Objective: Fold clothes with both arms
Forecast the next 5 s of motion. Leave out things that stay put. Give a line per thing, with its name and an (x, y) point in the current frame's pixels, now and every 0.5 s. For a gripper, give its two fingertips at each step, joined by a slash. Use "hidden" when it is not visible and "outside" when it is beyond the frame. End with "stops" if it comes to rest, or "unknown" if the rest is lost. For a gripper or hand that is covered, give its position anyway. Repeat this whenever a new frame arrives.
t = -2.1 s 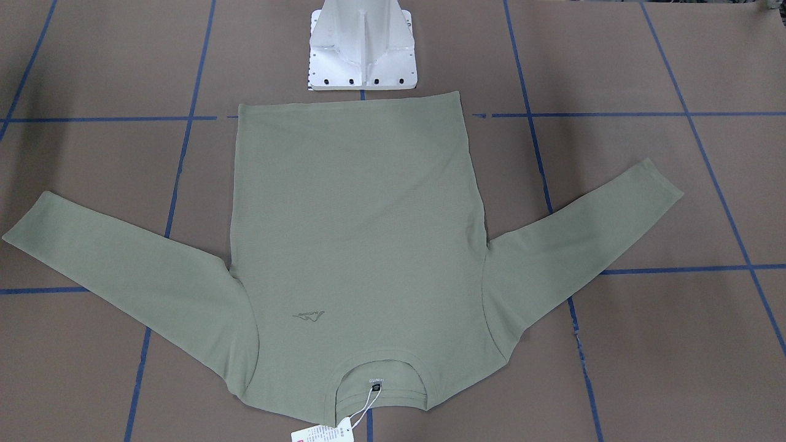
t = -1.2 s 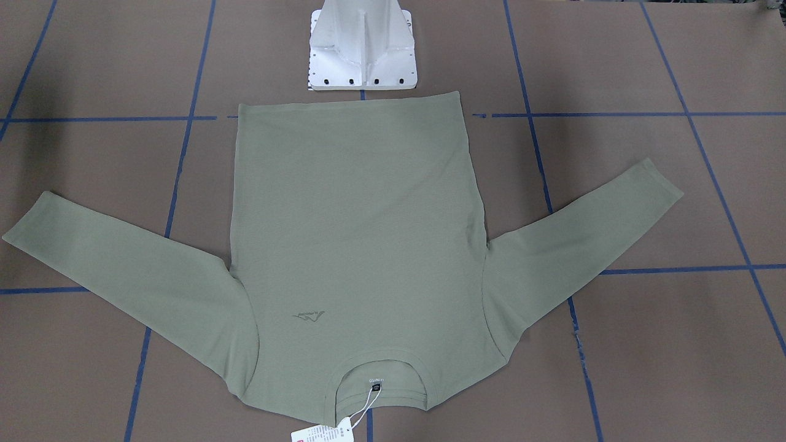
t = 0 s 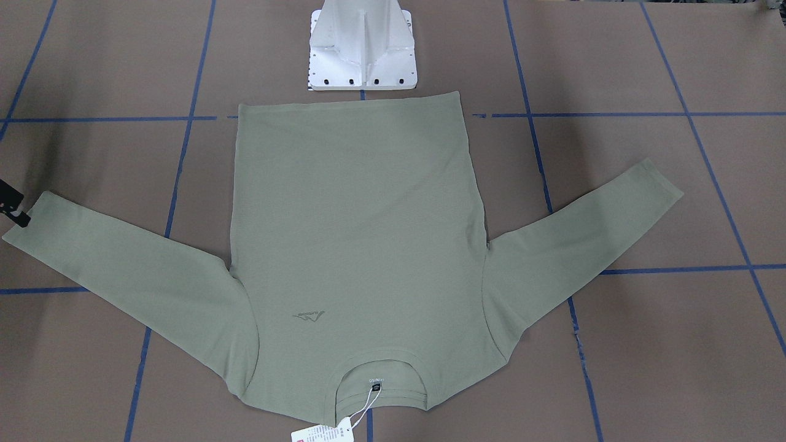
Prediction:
green long-sleeve shirt: (354, 262) (354, 262) (354, 262) (354, 262) (354, 262) (354, 262) (354, 262) (354, 262) (360, 262) (366, 262) (375, 261)
robot's right gripper: (25, 223)/outside (39, 233)/(3, 238) (33, 230)/outside (31, 231)/outside (31, 232)/outside (30, 233)/outside (25, 236)/(10, 237) (21, 235)/(20, 235) (27, 228)/(26, 229) (64, 217)/(63, 217) (201, 223)/(200, 223)

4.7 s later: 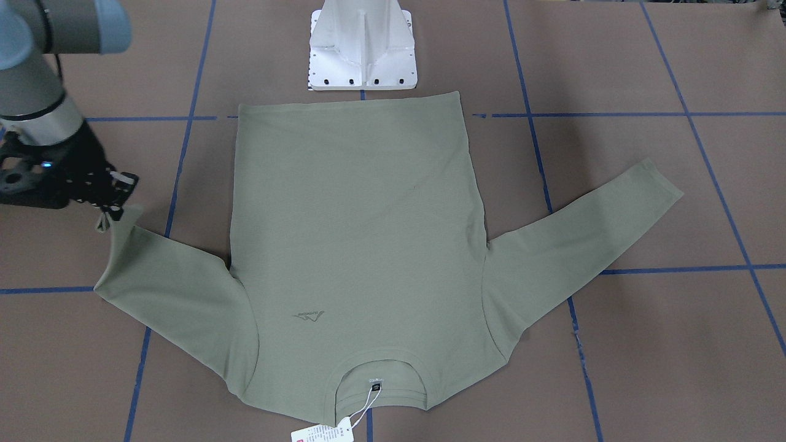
green long-sleeve shirt: (368, 262) (380, 260) (392, 259) stops
robot's left gripper: outside outside outside outside outside outside outside outside outside/(769, 162) (754, 177)/(711, 158) (697, 180)/(658, 160)
robot's right gripper: (117, 218)/(116, 218) (257, 231)/(256, 231) (384, 249)/(383, 249) (449, 231)/(448, 231) (469, 226)/(468, 226) (488, 235)/(458, 230) (455, 270)/(399, 262) (285, 316)/(219, 317) (118, 284)/(50, 296) (89, 266)/(24, 278) (89, 263)/(23, 275)

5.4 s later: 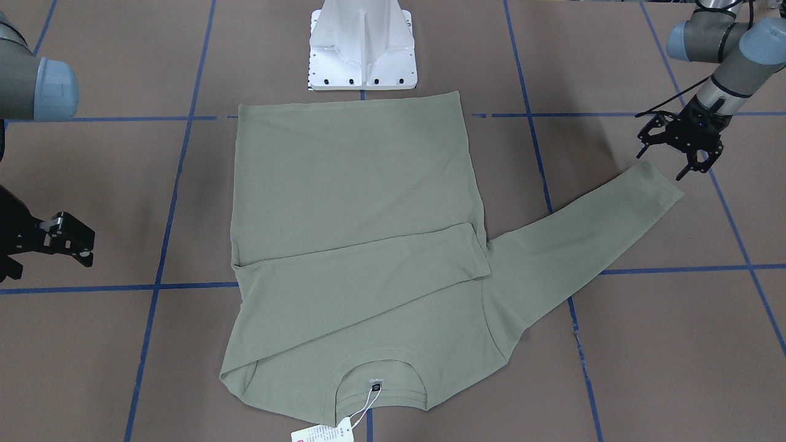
green long-sleeve shirt: (395, 258) (395, 258) (395, 258) (395, 258) (394, 259) (390, 259) (381, 260) (372, 261) (365, 262) stops
robot's left gripper: (675, 179)/(639, 158) (666, 177)/(632, 157) (659, 174)/(632, 159) (648, 166)/(645, 165) (650, 167)/(649, 167) (657, 186)/(656, 186) (585, 220)/(584, 219) (427, 254)/(426, 254) (313, 225)/(312, 224) (297, 207)/(291, 204) (316, 210)/(280, 192)
robot's right gripper: (89, 262)/(23, 273) (89, 259)/(24, 270) (90, 257)/(25, 268) (92, 257)/(27, 267) (76, 249)/(12, 259) (8, 232)/outside outside outside outside outside outside

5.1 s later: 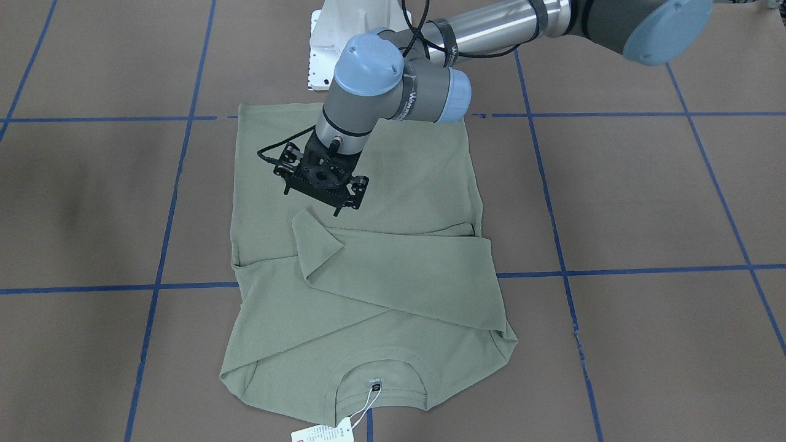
robot's left gripper: (334, 213)/(290, 193) (426, 240)/(378, 220) (527, 273)/(478, 246) (581, 285)/(531, 255) stops
robot's right gripper: outside (87, 246)/(21, 257) (211, 257)/(150, 263) (310, 258)/(259, 259) (343, 249)/(302, 249) (354, 246)/(320, 246) (348, 247)/(322, 247) (344, 249)/(321, 249) (338, 250)/(326, 250) (323, 252)/(322, 252) (274, 253)/(273, 253)

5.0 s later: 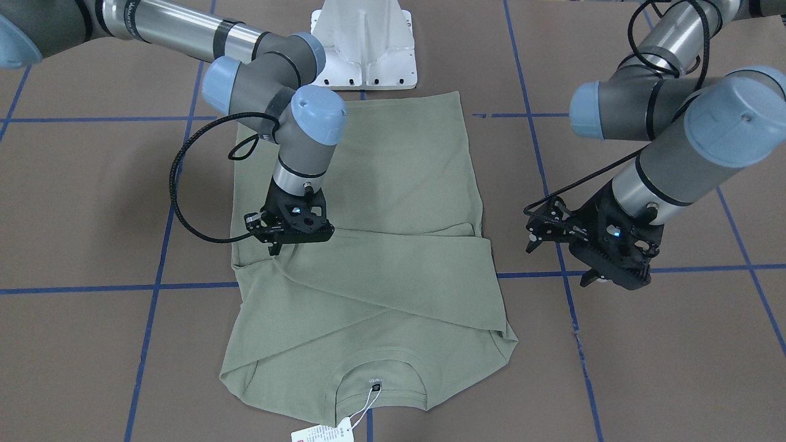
robot's left gripper: (579, 281)/(531, 250) (579, 280)/(530, 249) (580, 272)/(531, 241) (588, 231)/(539, 205) (585, 158)/(540, 139) (535, 108)/(499, 96) (493, 90)/(464, 86) (476, 95)/(449, 96) (468, 97)/(441, 98) (462, 101)/(435, 103) (459, 103)/(437, 104)
robot's right gripper: (274, 253)/(273, 253) (246, 264)/(245, 264) (266, 269)/(234, 274) (274, 227)/(224, 233) (264, 164)/(221, 166) (268, 121)/(233, 122) (254, 111)/(224, 113) stops

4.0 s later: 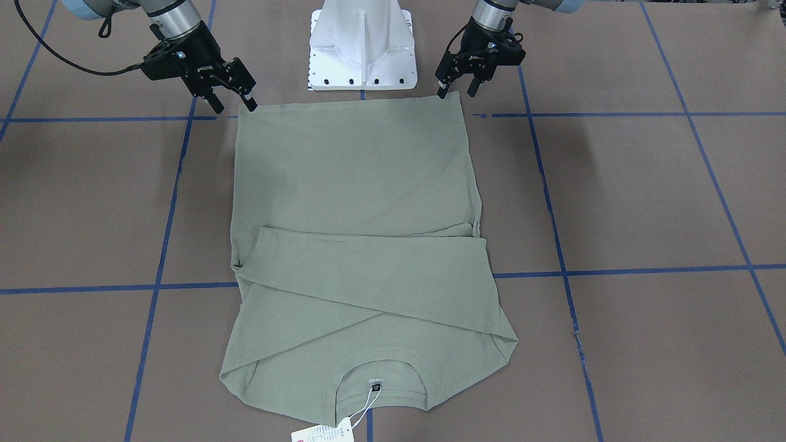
robot's left gripper: (468, 97)/(440, 99) (461, 102)/(435, 103) (458, 103)/(437, 104) (451, 100)/(442, 101) (443, 94)/(442, 94) (435, 83)/(434, 83) (430, 77)/(429, 77) stops
robot's right gripper: (254, 112)/(224, 114) (254, 112)/(224, 114) (256, 111)/(225, 113) (257, 111)/(226, 113) (254, 112)/(223, 113) (243, 116)/(215, 113) (238, 115)/(209, 109) (255, 114)/(231, 110) stops

